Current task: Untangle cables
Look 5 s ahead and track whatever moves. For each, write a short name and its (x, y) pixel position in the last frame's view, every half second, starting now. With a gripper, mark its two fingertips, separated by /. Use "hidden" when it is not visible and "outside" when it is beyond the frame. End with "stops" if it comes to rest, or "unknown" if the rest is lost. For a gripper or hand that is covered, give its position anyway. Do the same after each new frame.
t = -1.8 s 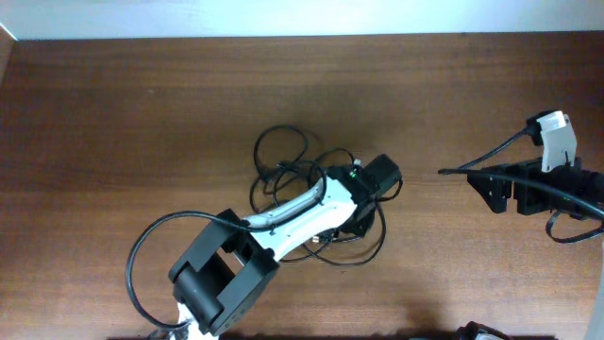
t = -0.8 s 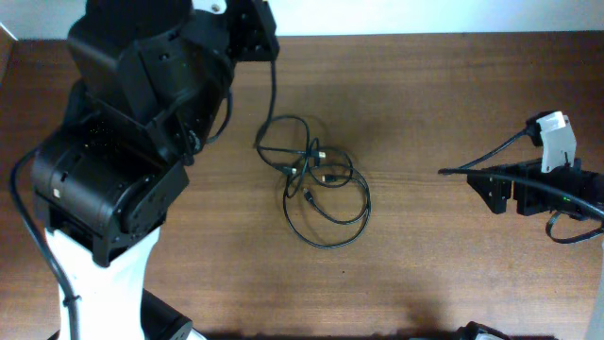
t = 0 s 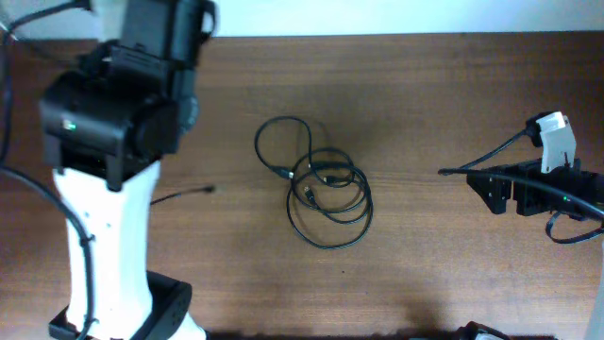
black cable, S-curled: (137, 184) (38, 208) (40, 203) hidden (45, 200) (43, 192) (36, 161) (49, 173) (50, 176) (51, 179) (52, 181)
robot's left gripper: (114, 59)/(114, 59) outside outside outside outside (2, 152)/(2, 152) outside (34, 150)/(63, 136) (51, 164)/(94, 140) (162, 127)/(205, 119) (295, 149)/(338, 154)

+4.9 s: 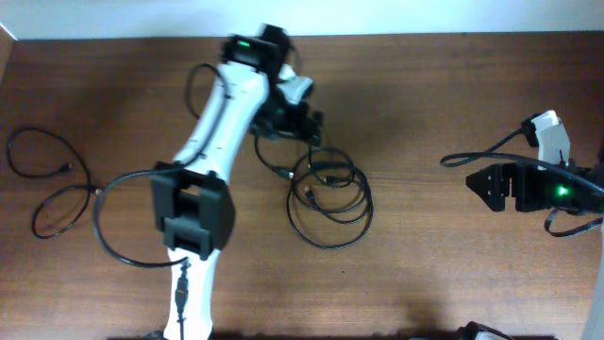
black cable, thick plugs: (311, 168) (311, 168) (311, 168) (311, 168) (312, 169) (316, 172) (335, 119) (351, 85) (365, 83) (382, 80) (392, 80)
black cable, round coil: (329, 202) (329, 202) (329, 202) (329, 202) (330, 204) (330, 210) (346, 168) (348, 152) (352, 165) (377, 162) (379, 166)
robot's left gripper: (282, 138)/(322, 143) (336, 182)/(381, 182) (325, 186)/(363, 178) (316, 193)/(354, 182) (316, 187)/(339, 179) (328, 180)/(328, 180) (344, 82)/(344, 82) (337, 46)/(337, 46) (365, 25)/(365, 25) (386, 32)/(386, 32) (400, 30)/(400, 30)
robot's right gripper: (468, 181)/(510, 174) (467, 181)/(510, 175) (467, 181)/(510, 176) (467, 182)/(510, 176) (467, 181)/(510, 176) (467, 182)/(510, 176) (467, 181)/(510, 175) (463, 177)/(503, 171) (441, 181)/(474, 160) (409, 170)/(431, 142) (393, 160)/(409, 138)

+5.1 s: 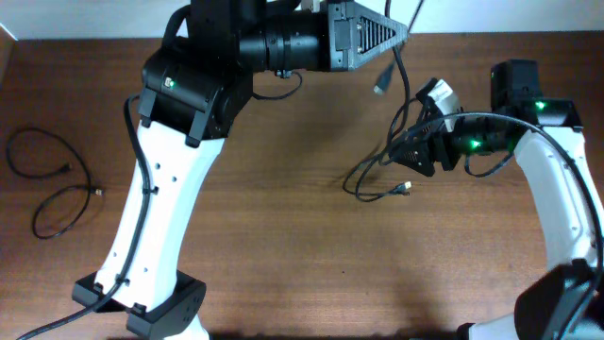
black cable, thick plugs: (394, 80) (396, 80) (360, 104) (289, 90) hidden (106, 68) (110, 80) (110, 88) (114, 88) stops
black cable, round coil: (379, 167) (382, 174) (382, 178) stops
robot's left gripper: (404, 34)/(404, 34) (410, 31)/(410, 31) (355, 16)/(355, 16) outside outside outside (139, 63)/(139, 63) (99, 90)/(137, 67) (88, 77)/(129, 51) (66, 74)/(116, 41) (181, 93)/(236, 81)
robot's right gripper: (391, 154)/(408, 131) (406, 158)/(432, 142) (398, 170)/(416, 153) (399, 167)/(416, 142) (399, 168)/(417, 144) (400, 173)/(417, 149) (401, 176)/(419, 153) stops

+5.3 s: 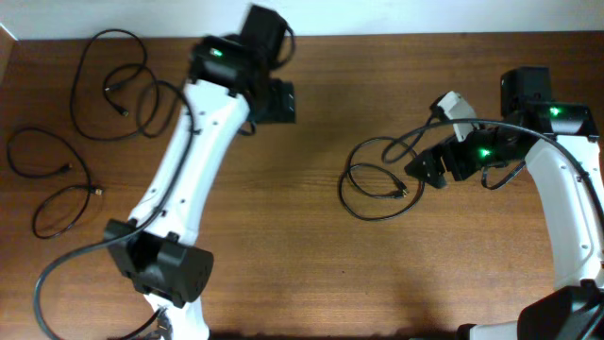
black cable, round coil: (381, 179) (381, 179) (381, 179) (381, 179) (381, 179) (378, 181) (373, 183) (344, 187) (302, 191) (237, 196) (200, 196)
robot's left gripper: (231, 114)/(282, 112) (301, 170)/(347, 176) (323, 183)/(367, 192) (325, 196)/(368, 194) (328, 194)/(369, 183) (321, 203)/(356, 195) (319, 205)/(342, 201) (330, 202)/(330, 202) (272, 205)/(272, 205) (200, 222)/(200, 222) (170, 201)/(170, 201)
robot's right gripper: (408, 168)/(439, 149) (439, 150)/(486, 150) (488, 146)/(536, 163) stops

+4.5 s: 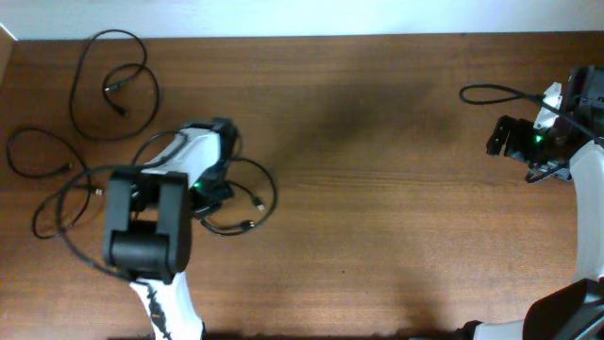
black cable, round coil: (237, 196) (200, 196) (164, 195) (152, 200) (149, 204) stops
robot's left gripper: (200, 222)/(200, 222) (170, 201)/(170, 201) (143, 227)/(143, 227) (124, 240)/(124, 240) (113, 268)/(135, 226) (111, 197)/(151, 166) (200, 147)/(250, 143) (230, 135)/(280, 156) (230, 134)/(279, 156) (230, 134)/(279, 156) (226, 151)/(275, 173)
robot's right gripper: (490, 143)/(538, 160) (490, 143)/(538, 160) (490, 143)/(538, 160) (490, 142)/(538, 159) (490, 142)/(538, 159) (479, 142)/(526, 156) (470, 146)/(516, 148) (462, 157)/(506, 155) stops

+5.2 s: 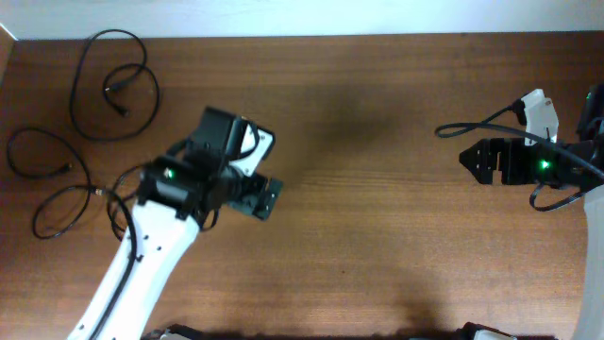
robot's left gripper: (228, 175)/(274, 196) (229, 224)/(272, 245) (233, 200)/(276, 224) (204, 197)/(253, 214) (204, 202)/(252, 219) stops
robot's right gripper: (461, 158)/(505, 156) (461, 157)/(505, 156) (461, 157)/(505, 156) (461, 157)/(505, 156) (461, 158)/(505, 156) (461, 158)/(505, 156) (461, 157)/(505, 156) (461, 158)/(505, 156) (460, 157)/(503, 156) (468, 151)/(516, 147) (458, 148)/(509, 129)

